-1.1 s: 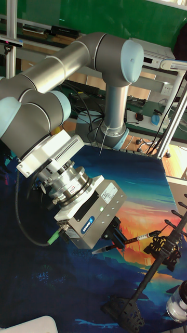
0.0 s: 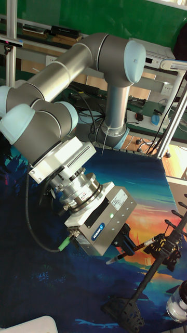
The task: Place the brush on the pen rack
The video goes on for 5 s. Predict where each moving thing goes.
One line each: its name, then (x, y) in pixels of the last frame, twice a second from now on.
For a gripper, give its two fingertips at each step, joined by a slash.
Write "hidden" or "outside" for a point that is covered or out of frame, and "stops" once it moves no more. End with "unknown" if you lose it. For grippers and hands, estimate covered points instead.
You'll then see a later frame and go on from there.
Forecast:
brown calligraphy brush: (136, 248) (139, 251) (142, 253) (143, 255) (145, 256) (145, 258) (145, 260) (145, 262) (146, 263) (147, 263) (146, 260)
black two-finger gripper: (132, 254)/(136, 248) (135, 257)/(139, 250) (137, 260)/(141, 253) (141, 262)/(145, 254) (146, 265)/(150, 255) (138, 264)/(145, 252) (123, 261)/(133, 247) (100, 256)/(111, 244) (70, 249)/(83, 246) (56, 241)/(63, 243) (46, 245)/(52, 247)

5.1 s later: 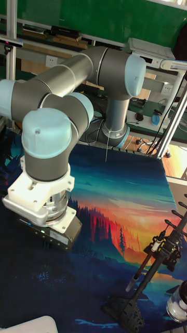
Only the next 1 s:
black two-finger gripper: (44, 246)/(50, 248) (49, 244)/(54, 245) (54, 241)/(59, 242)

